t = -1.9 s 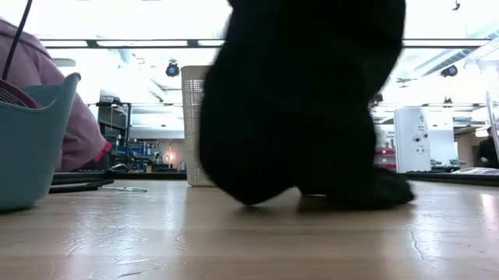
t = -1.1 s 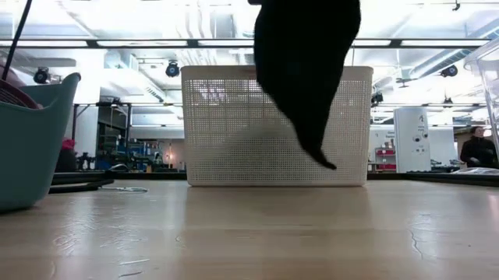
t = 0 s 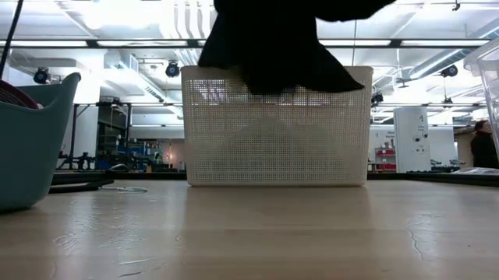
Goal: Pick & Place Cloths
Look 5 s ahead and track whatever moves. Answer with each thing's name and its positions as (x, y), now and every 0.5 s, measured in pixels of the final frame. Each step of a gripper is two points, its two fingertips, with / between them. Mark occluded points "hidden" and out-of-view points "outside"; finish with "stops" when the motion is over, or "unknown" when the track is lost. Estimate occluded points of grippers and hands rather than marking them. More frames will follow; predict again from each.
black cloth: (282, 27) (309, 66) (300, 39) (293, 64) (285, 90) (285, 97) (286, 100) (287, 102) (287, 101) (287, 87) (288, 86)
robot's right gripper: outside outside outside outside (278, 83)/(279, 83) (281, 61)/(282, 65) (306, 10)/(300, 21) (314, 62)/(307, 56) (311, 75)/(309, 67) (297, 41)/(297, 41) (295, 20)/(296, 19)

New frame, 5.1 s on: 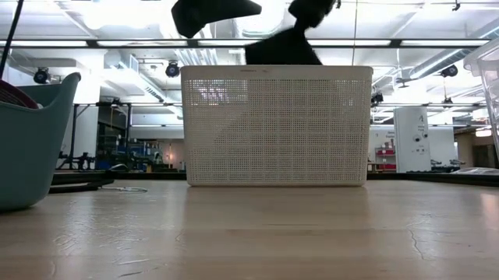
black cloth: (288, 87) (296, 107) (296, 110) stops
robot's left gripper: outside (263, 2)/outside (263, 1)/outside outside (201, 20)/(201, 19) (159, 24)/(159, 23) (136, 31)/(135, 29) (136, 38)/(135, 36) (114, 20)/(113, 19) (113, 25)/(112, 23) (113, 25)/(112, 24)
robot's right gripper: (295, 32)/(295, 31) (300, 75)/(302, 75) (308, 30)/(308, 32) outside outside (417, 10)/(417, 10) (431, 28)/(431, 28) (439, 24)/(438, 24) (438, 26)/(438, 26) (438, 30)/(438, 30) (438, 30)/(438, 30)

